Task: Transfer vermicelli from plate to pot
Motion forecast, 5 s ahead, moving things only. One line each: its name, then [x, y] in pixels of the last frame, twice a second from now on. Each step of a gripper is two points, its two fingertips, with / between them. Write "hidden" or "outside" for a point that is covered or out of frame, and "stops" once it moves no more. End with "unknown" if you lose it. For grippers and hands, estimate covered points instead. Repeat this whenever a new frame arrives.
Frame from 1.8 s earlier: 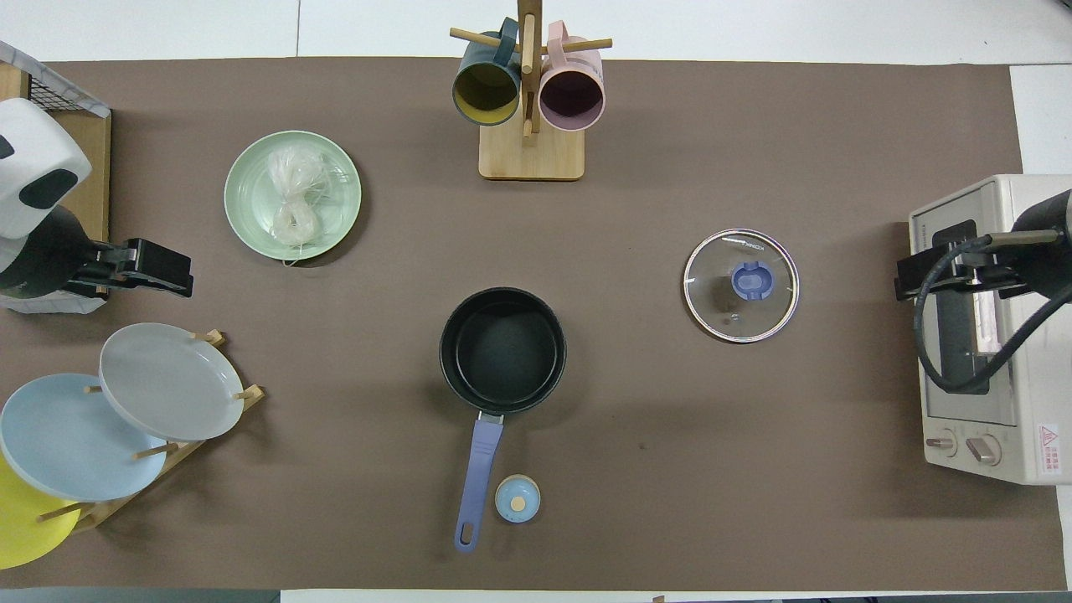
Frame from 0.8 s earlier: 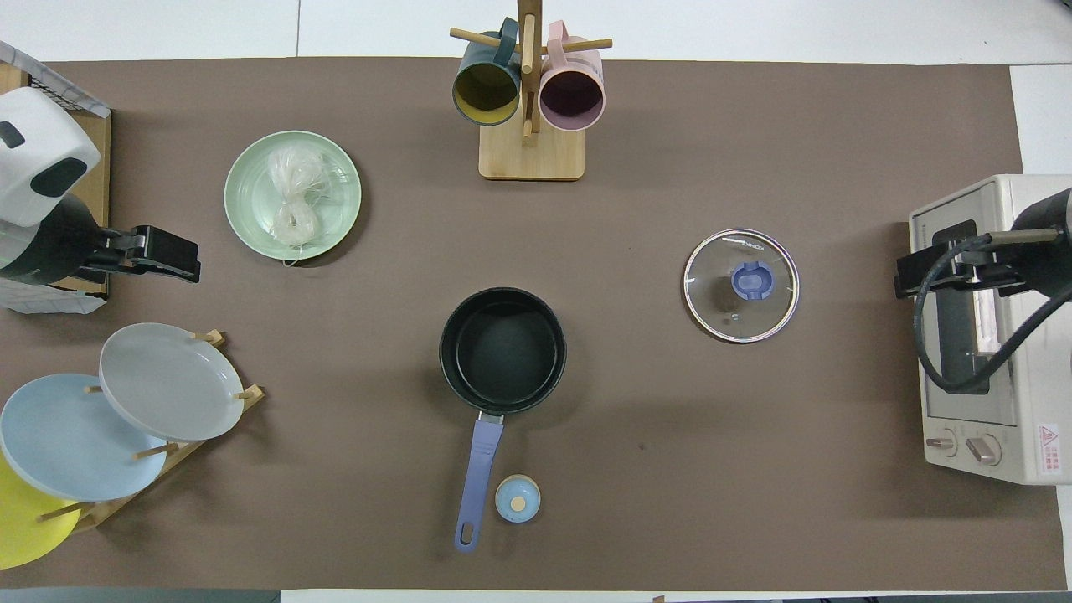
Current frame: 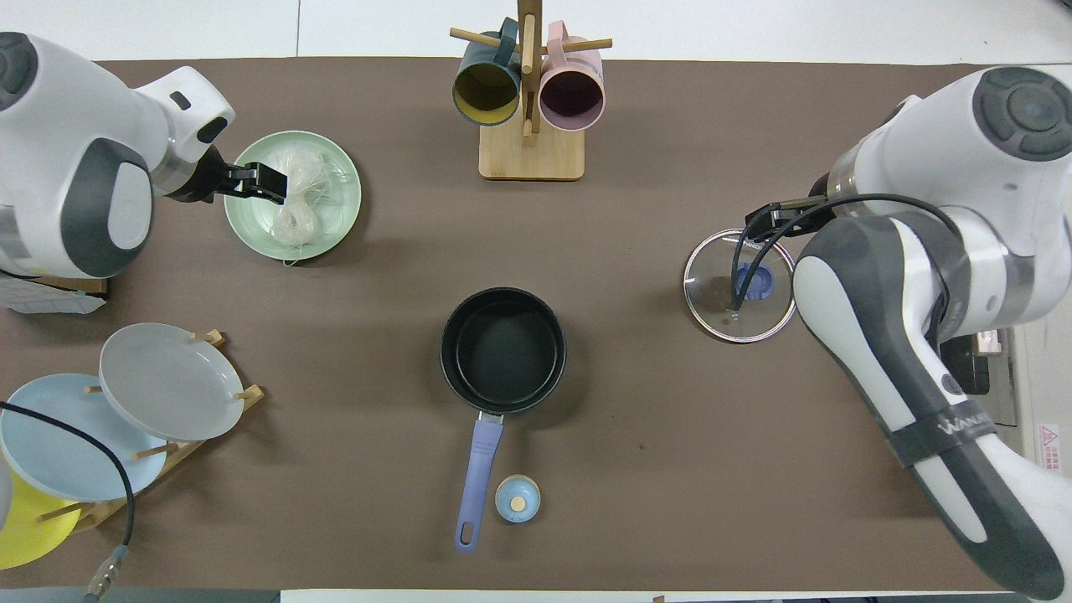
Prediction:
white vermicelli bundle: [297, 193] [297, 193] [298, 192] [370, 245] [493, 347] [495, 357] [493, 349] [492, 348] [492, 348] hidden hidden
glass lid with blue knob: [740, 285] [740, 285] [740, 285] [740, 285] [740, 285] [741, 284] [731, 279] [655, 296] [529, 343] [505, 357] [500, 360]
robot's left gripper: [282, 196]/[216, 195] [321, 197]/[266, 194] [300, 195]/[283, 194] [391, 243]/[370, 246] [515, 360]/[497, 362] [509, 347]/[492, 349] [446, 298]/[380, 307] [205, 263]/[119, 267] [183, 272]/[93, 273] [185, 271]/[95, 271] [192, 275]/[103, 274]
robot's right gripper: [830, 228]/[759, 234] [795, 267]/[733, 272] [784, 273]/[724, 277] [774, 273]/[717, 278] [766, 274]/[721, 278] [762, 274]/[725, 279] [761, 267]/[724, 273] [690, 266]/[650, 268] [560, 331]/[517, 326] [524, 352]/[482, 347] [515, 359]/[474, 353]

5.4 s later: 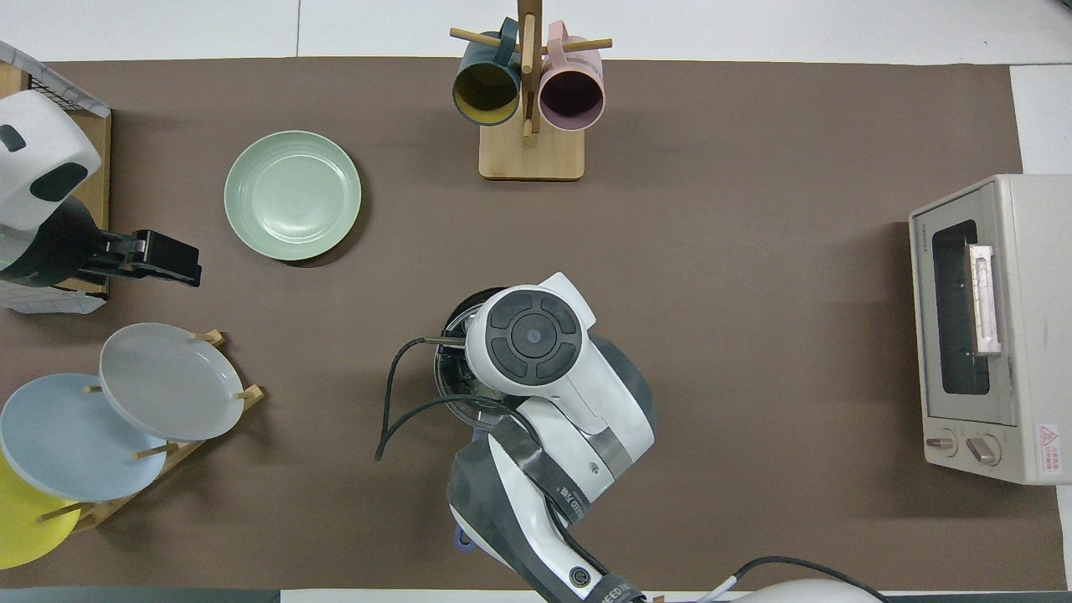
robot's right gripper: [515, 357]/[475, 352] [519, 353]/[479, 348] [521, 351]/[481, 347] [518, 347]/[477, 343] [513, 342]/[472, 338] [515, 344]/[474, 340] [517, 341]/[474, 337] [537, 337]/[471, 329] [637, 280]/[564, 272] [859, 257]/[772, 258] [975, 300]/[879, 303]

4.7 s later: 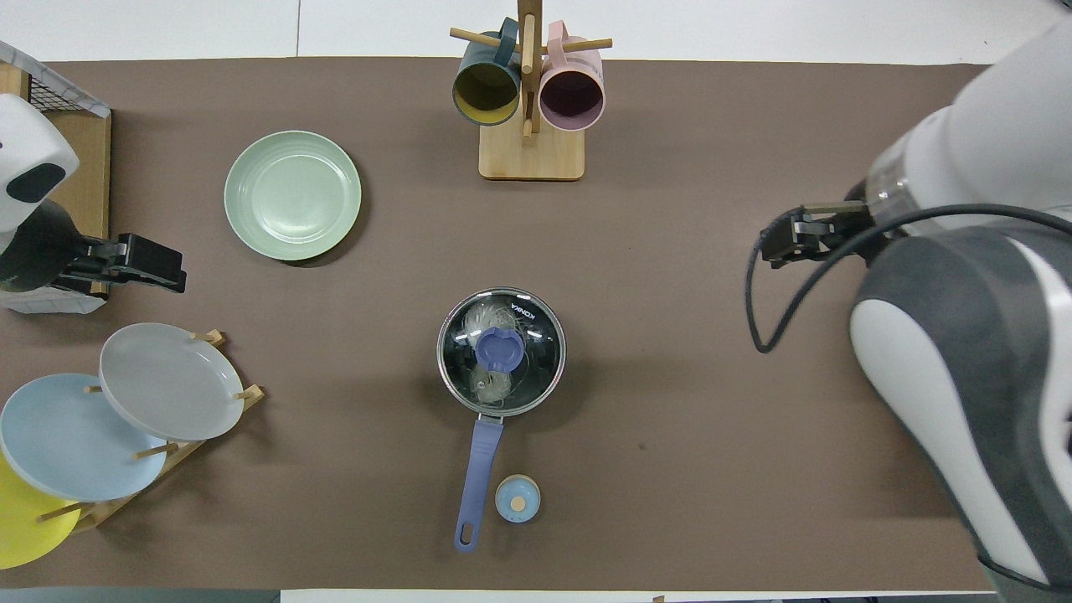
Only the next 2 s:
robot's right gripper: [919, 274]/[825, 277] [977, 306]/[883, 307] [1004, 296]/[912, 301] [1014, 289]/[921, 292] [1035, 284]/[941, 286]

